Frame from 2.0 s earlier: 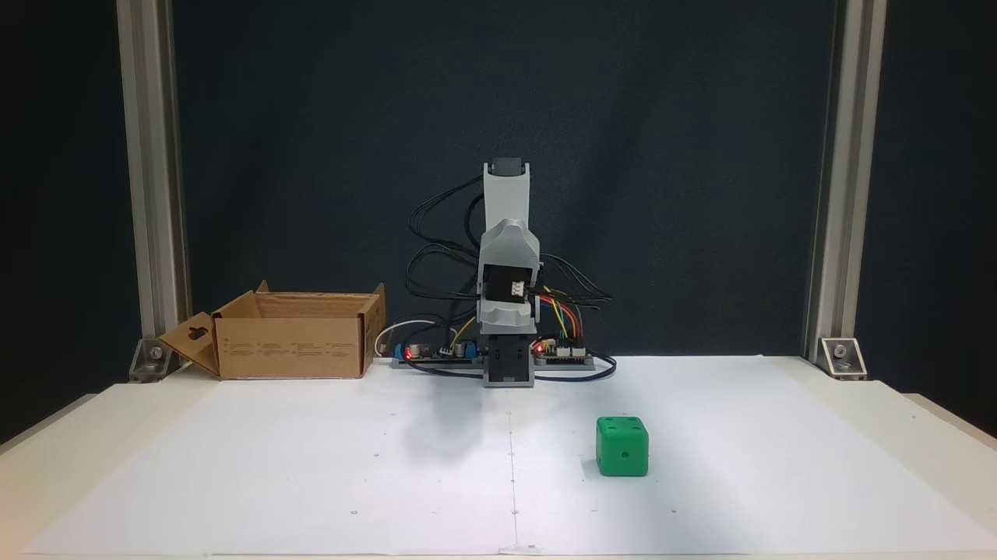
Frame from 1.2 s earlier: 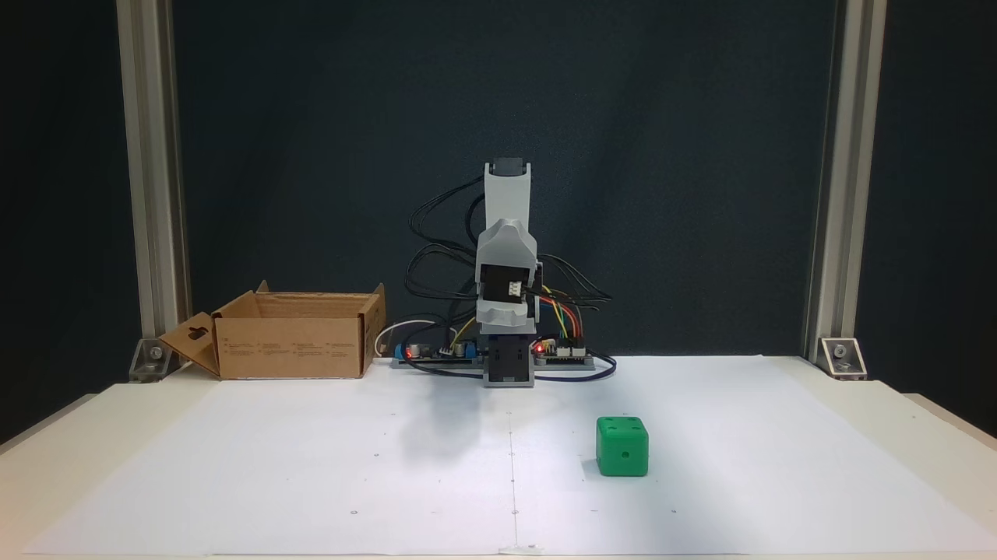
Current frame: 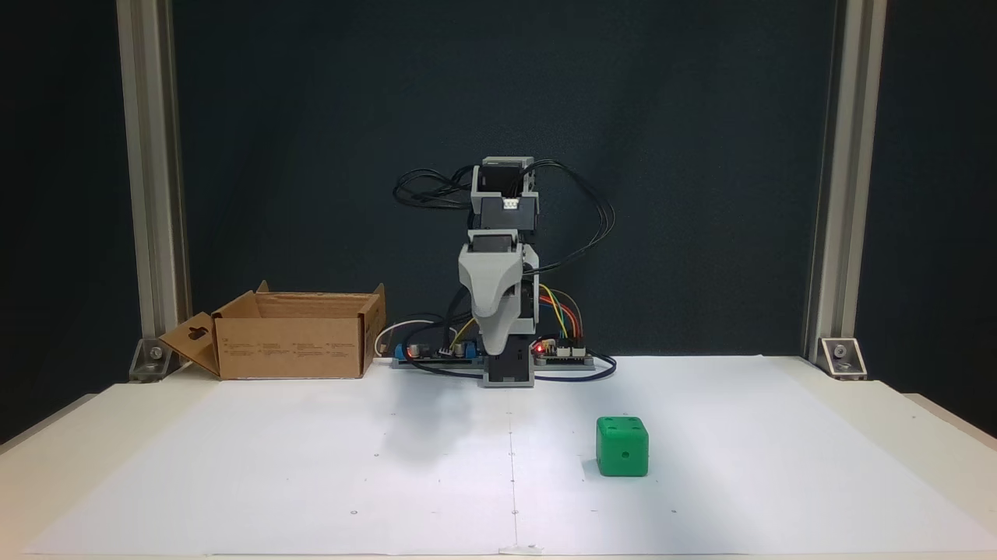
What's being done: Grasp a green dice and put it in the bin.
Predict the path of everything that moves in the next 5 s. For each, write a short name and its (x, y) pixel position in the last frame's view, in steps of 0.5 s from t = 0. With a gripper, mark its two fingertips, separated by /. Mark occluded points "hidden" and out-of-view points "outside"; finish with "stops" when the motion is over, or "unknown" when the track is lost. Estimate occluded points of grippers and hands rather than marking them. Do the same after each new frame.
green dice: (622, 446) (622, 446) (622, 446) (622, 446) (622, 446) (622, 446) (622, 446) (622, 446) (622, 446) (618, 433) (608, 355)
gripper: (490, 316)/(498, 342) (526, 313)/(532, 310) (591, 349)/(583, 337) (602, 362)/(600, 348) (618, 341)/(616, 334) (631, 382)/(627, 369) (639, 435)/(635, 414) (625, 450)/(625, 425) (625, 476)/(624, 447) (621, 474)/(621, 458) (612, 387)/(614, 381)

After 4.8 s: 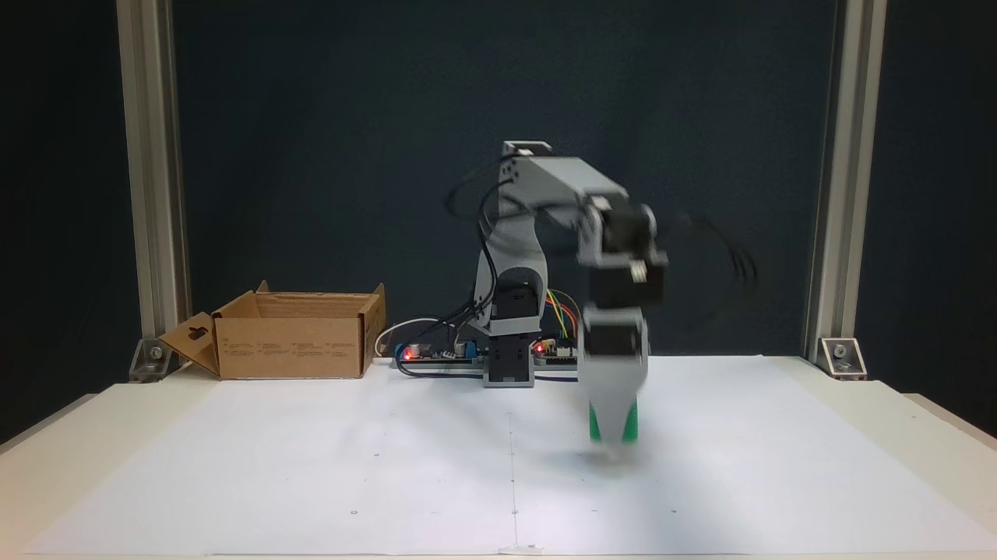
green dice: (614, 414) (600, 266) (474, 261) (313, 249) (302, 269) (290, 328) hidden hidden hidden hidden hidden
gripper: (616, 460)/(617, 446) (608, 287)/(611, 293) (476, 277)/(493, 286) (287, 259)/(316, 269) (279, 272)/(304, 279) (254, 275)/(305, 287) (209, 204)/(265, 236) (389, 135)/(412, 193) (500, 176)/(499, 223) (501, 255)/(500, 295) (501, 326)/(500, 362)

